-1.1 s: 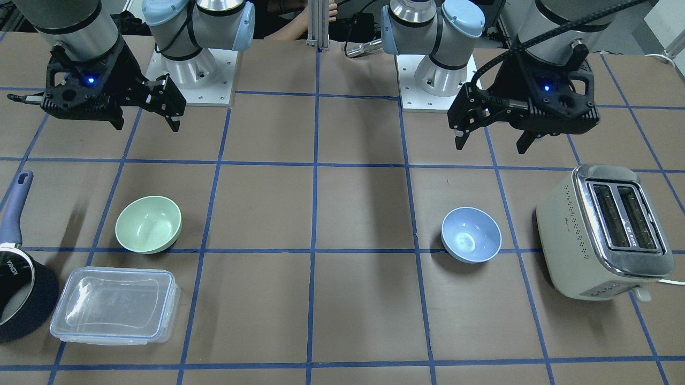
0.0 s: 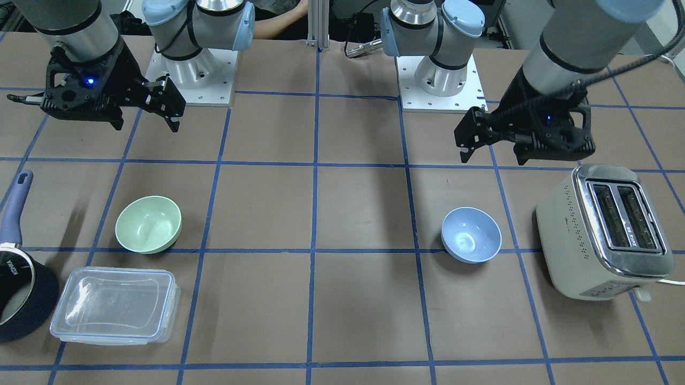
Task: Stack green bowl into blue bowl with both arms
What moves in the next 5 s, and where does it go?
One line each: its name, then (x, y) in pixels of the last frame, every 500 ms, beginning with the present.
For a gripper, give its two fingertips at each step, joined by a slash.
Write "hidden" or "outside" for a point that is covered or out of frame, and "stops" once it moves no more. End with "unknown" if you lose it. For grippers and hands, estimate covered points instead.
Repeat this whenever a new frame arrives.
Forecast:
green bowl: (149, 225) (149, 225) (149, 225) (149, 225) (148, 224) (147, 224) (145, 222) (139, 219) (139, 217) (163, 219) (223, 223)
blue bowl: (471, 235) (471, 235) (471, 235) (466, 236) (434, 238) (402, 240) (370, 244) (338, 252) (324, 256) stops
robot's left gripper: (518, 161)/(466, 159) (496, 202)/(455, 204) (460, 215)/(423, 218) (457, 230)/(423, 231) (438, 240)/(430, 240) (406, 244)/(404, 244) (331, 247)/(329, 247) (306, 258)/(305, 258) (299, 256)/(293, 257) (351, 258)/(316, 258) (474, 221)/(423, 216)
robot's right gripper: (175, 130)/(124, 128) (143, 150)/(93, 148) (108, 206)/(61, 204) (122, 228)/(82, 226) (134, 230)/(97, 228) (142, 226)/(106, 225) (132, 223)/(126, 223) (121, 219)/(118, 219) (116, 219)/(113, 219) (138, 222)/(136, 222) (201, 225)/(198, 225)

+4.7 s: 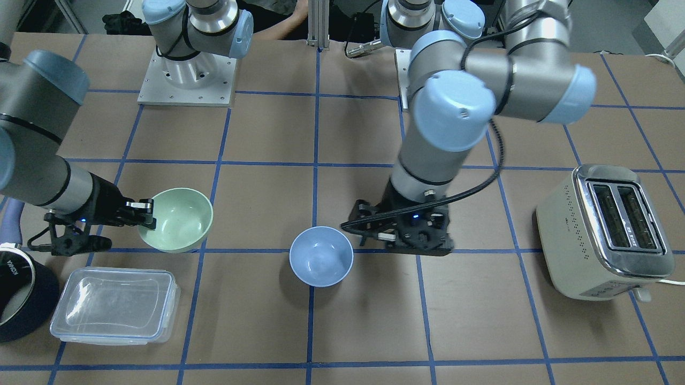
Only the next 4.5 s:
green bowl: (177, 220) (258, 226) (298, 233) (307, 241) (316, 250) stops
robot's left gripper: (409, 245)/(361, 243) (495, 196)/(443, 191) (508, 175)/(455, 172) (519, 168)/(466, 171) (519, 163)/(467, 167) (514, 164)/(463, 168) stops
robot's right gripper: (155, 224)/(153, 224) (236, 227)/(234, 227) (287, 235)/(284, 235) (292, 241)/(290, 241) (299, 243)/(282, 243) (292, 244)/(251, 242) (198, 211)/(152, 207) (144, 146)/(91, 140) (176, 136)/(123, 130) (183, 132)/(129, 127)

